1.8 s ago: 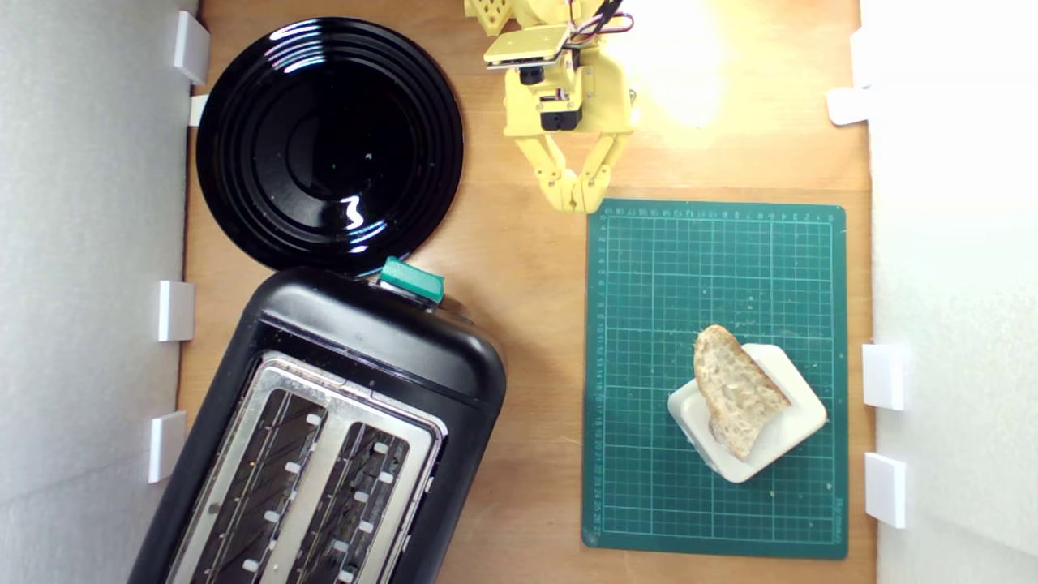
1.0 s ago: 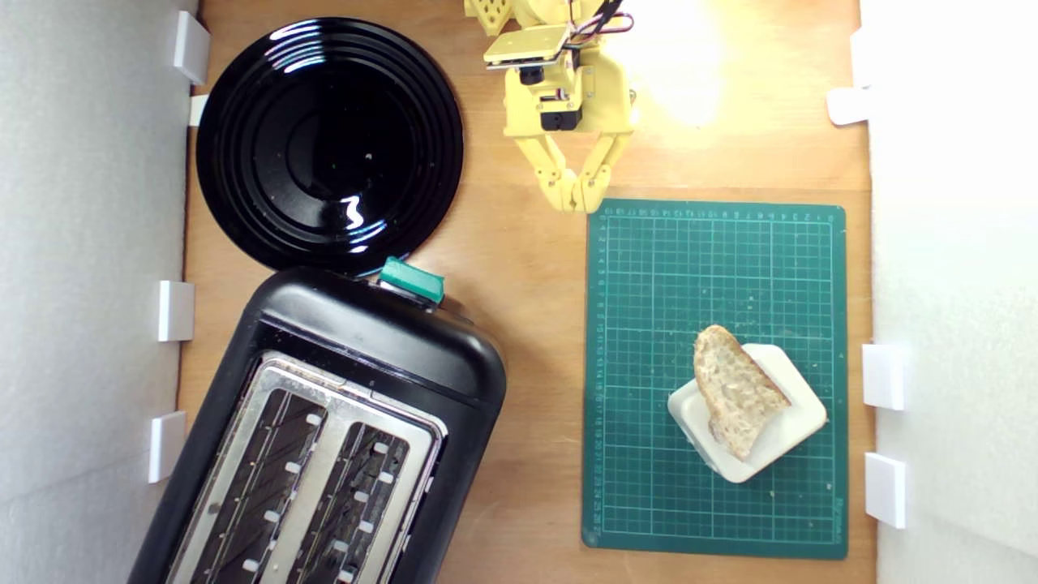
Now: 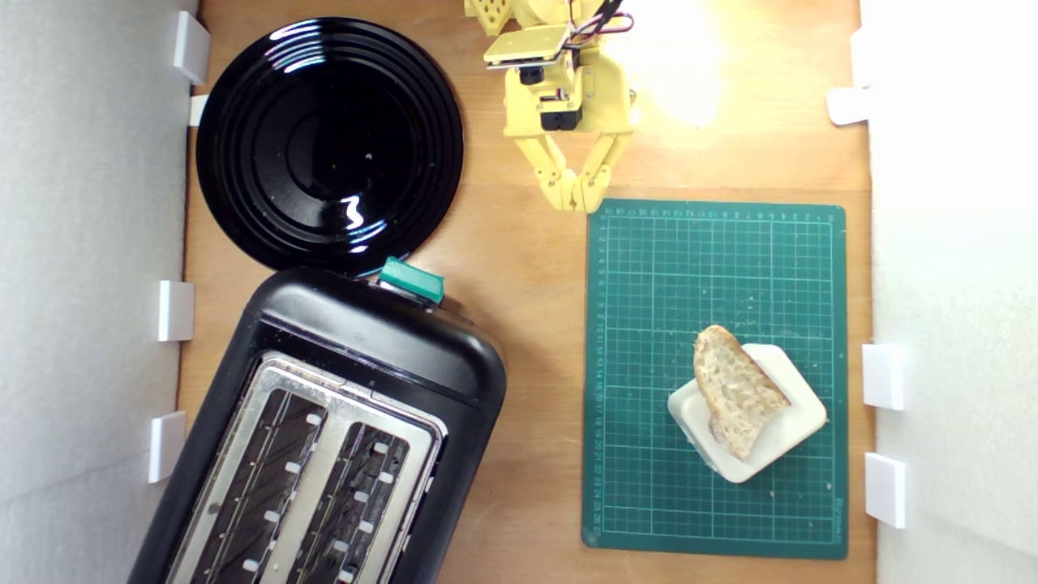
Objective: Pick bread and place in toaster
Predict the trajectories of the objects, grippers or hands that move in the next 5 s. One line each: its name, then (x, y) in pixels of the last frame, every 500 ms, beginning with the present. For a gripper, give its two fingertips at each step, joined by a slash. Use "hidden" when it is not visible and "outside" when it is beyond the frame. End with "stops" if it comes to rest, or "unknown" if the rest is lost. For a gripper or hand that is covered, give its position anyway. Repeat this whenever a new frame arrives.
robot's right gripper: (590, 220)/(582, 219) (590, 221)/(582, 219) (605, 235)/(597, 233) (689, 271)/(683, 273) (675, 273)/(665, 273) (666, 274)/(645, 267) (687, 288)/(646, 278) (687, 289)/(646, 278) (695, 297)/(646, 282) (698, 309)/(654, 292) (700, 325)/(662, 301)

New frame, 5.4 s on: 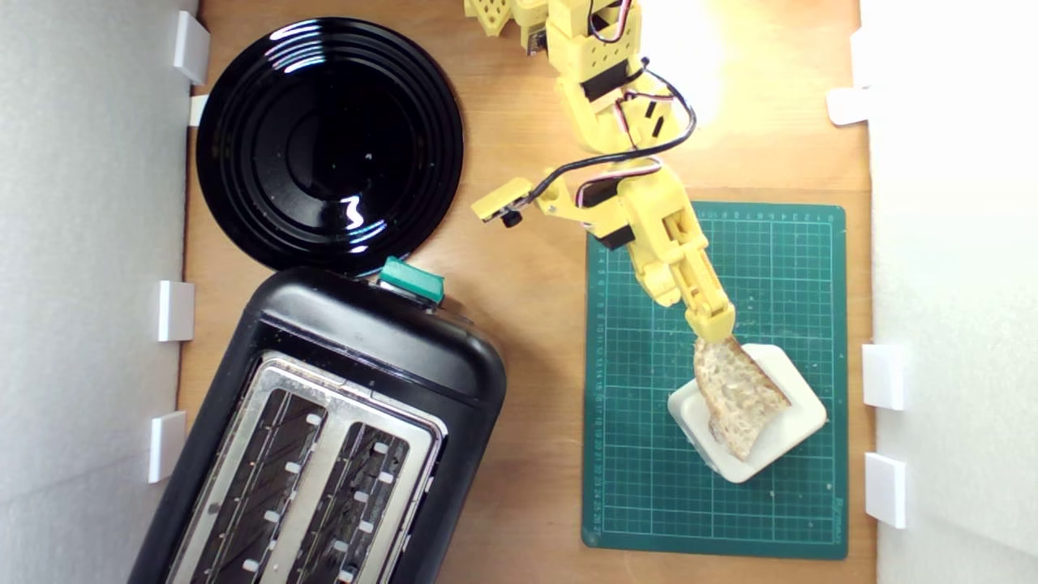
slice of bread: (738, 391) (738, 391) (738, 391) (738, 391) (739, 392) (743, 398) (747, 404) (749, 407) (768, 437) (705, 417) (601, 376)
robot's right gripper: (713, 345)/(672, 319) (723, 364)/(682, 336) (744, 375)/(700, 347) (750, 391)/(706, 361) (757, 399)/(712, 370) (754, 396)/(714, 371) (735, 377)/(718, 367) (735, 375)/(723, 368) (777, 412)/(759, 407) (746, 384)/(707, 387) (646, 356)/(593, 356)

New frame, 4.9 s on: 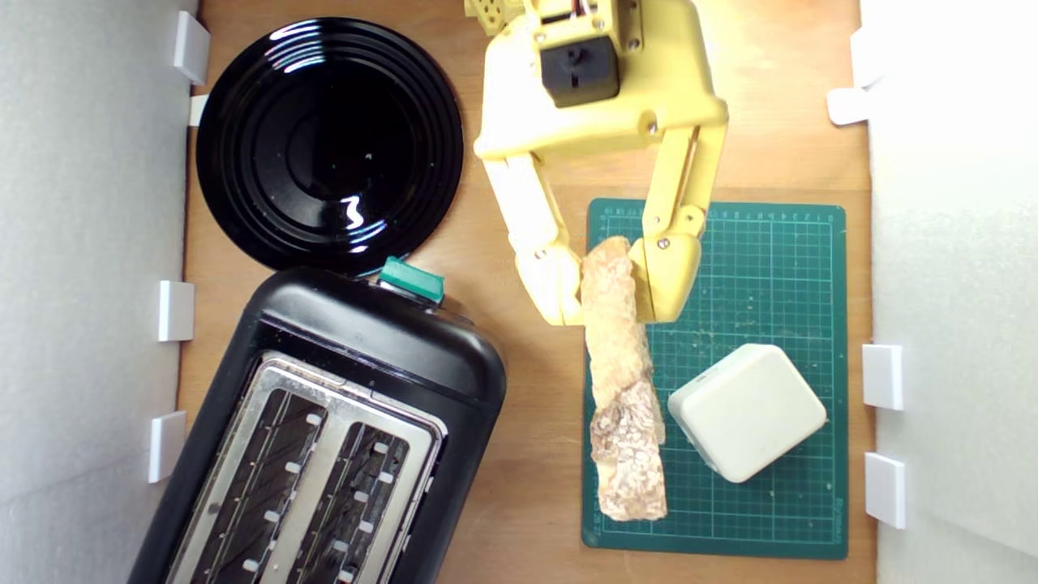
slice of bread: (623, 381) (462, 344) (383, 289) (353, 304) (316, 319) (274, 337) (272, 373) (278, 387) (263, 400) (263, 408) (254, 422)
robot's right gripper: (651, 367)/(602, 368) (513, 307)/(462, 291) (426, 235)/(382, 212) (400, 264)/(360, 239) (352, 277)/(314, 249) (317, 297)/(282, 268) (309, 348)/(275, 318) (305, 366)/(274, 339) (303, 392)/(270, 366) (301, 393)/(272, 367) (291, 412)/(263, 386)

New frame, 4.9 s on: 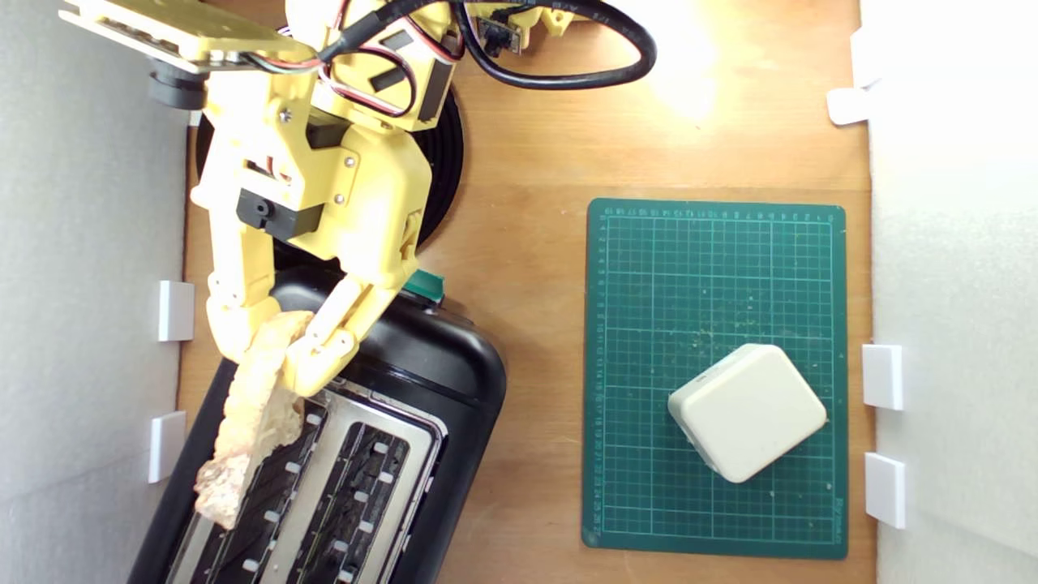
slice of bread: (253, 420) (256, 428) (258, 438) (258, 449) (264, 456) (275, 467) stops
robot's right gripper: (288, 408)/(260, 381) (284, 421)/(258, 394) (283, 437)/(258, 411) (288, 446)/(264, 420) (295, 459)/(260, 422) (314, 478)/(264, 427) (417, 368)/(375, 327) (556, 268)/(523, 245) (555, 239)/(534, 226) (544, 224)/(539, 221) (539, 218)/(536, 216)

